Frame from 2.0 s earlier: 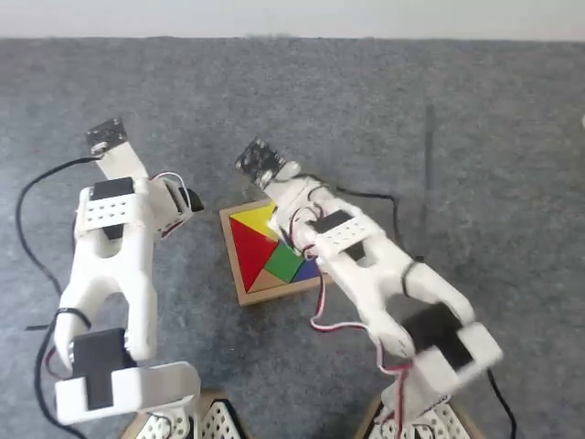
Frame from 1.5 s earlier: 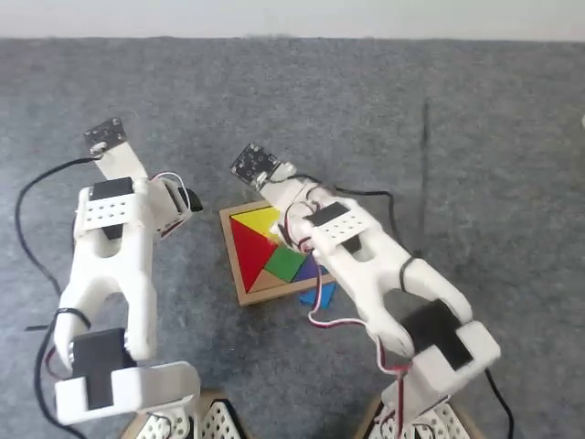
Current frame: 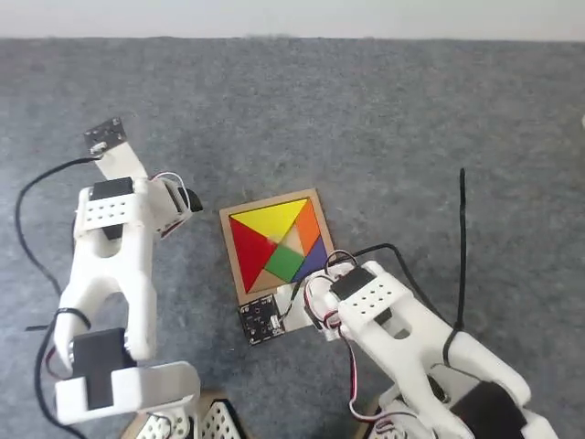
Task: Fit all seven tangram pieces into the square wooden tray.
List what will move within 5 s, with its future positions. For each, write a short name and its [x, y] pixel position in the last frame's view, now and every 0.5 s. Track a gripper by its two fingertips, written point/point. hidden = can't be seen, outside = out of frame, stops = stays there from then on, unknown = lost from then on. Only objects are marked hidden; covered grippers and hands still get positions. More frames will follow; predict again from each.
right gripper: [327, 307]/[323, 282] [325, 311]/[318, 287] [326, 308]/[321, 284] [326, 307]/[322, 284] [319, 312]/[319, 290] [316, 311]/[318, 290] [314, 309]/[318, 287] [313, 305]/[317, 284] [314, 289]/[324, 270] [287, 246]/[306, 236] [287, 246]/[307, 237]

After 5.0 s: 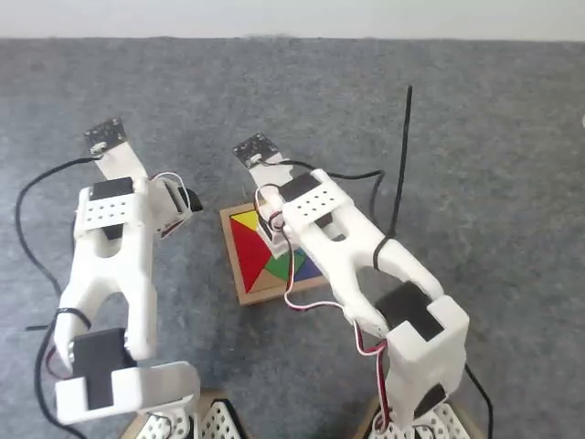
left gripper: [159, 221]/[198, 207] [159, 221]/[198, 207] [167, 224]/[203, 213] [176, 236]/[205, 230] [177, 260]/[196, 257] [163, 280]/[178, 277] [153, 292]/[167, 289] stops
right gripper: [287, 246]/[307, 237] [289, 237]/[311, 228] [360, 217]/[381, 209] [411, 235]/[429, 229] [421, 289]/[437, 286] [418, 304]/[433, 302] stops

